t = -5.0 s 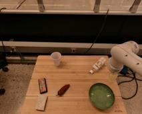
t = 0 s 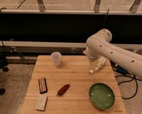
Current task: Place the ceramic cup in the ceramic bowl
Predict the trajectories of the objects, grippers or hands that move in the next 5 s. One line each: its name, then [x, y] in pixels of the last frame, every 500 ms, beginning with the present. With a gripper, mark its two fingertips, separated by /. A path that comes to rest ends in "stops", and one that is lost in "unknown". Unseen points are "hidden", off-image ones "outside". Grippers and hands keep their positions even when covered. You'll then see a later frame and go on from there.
robot's right gripper: [92, 69]/[84, 55] [90, 68]/[82, 54] [87, 66]/[78, 53] [84, 65]/[75, 52] [81, 64]/[72, 51] [78, 63]/[69, 50] [75, 63]/[66, 51] [72, 63]/[62, 51] [70, 63]/[60, 52] [67, 64]/[58, 53] [66, 65]/[57, 55]

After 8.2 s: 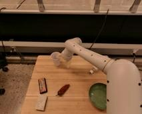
translucent white cup: [56, 59] [56, 59] [56, 59] [56, 59] [55, 60] [56, 56] [61, 52] [67, 52] [71, 51] [75, 53] [80, 57]
robot's right gripper: [67, 68]/[57, 59] [66, 66]/[56, 58] [65, 66]/[55, 58] [62, 64]/[56, 60] [59, 62]/[58, 62] [60, 58]/[60, 58] [65, 56]/[64, 55] [71, 56]/[71, 55] [76, 55]/[75, 55] [79, 58]/[78, 57] [86, 60]/[85, 59]

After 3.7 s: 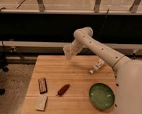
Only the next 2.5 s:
translucent white cup: [69, 52] [73, 51] [77, 55] [82, 58] [88, 62] [92, 66]
robot's right gripper: [73, 56]/[72, 55] [78, 55]/[77, 54] [82, 59]/[81, 58] [86, 62]/[86, 61] [92, 67]/[91, 66] [96, 71]/[95, 70]

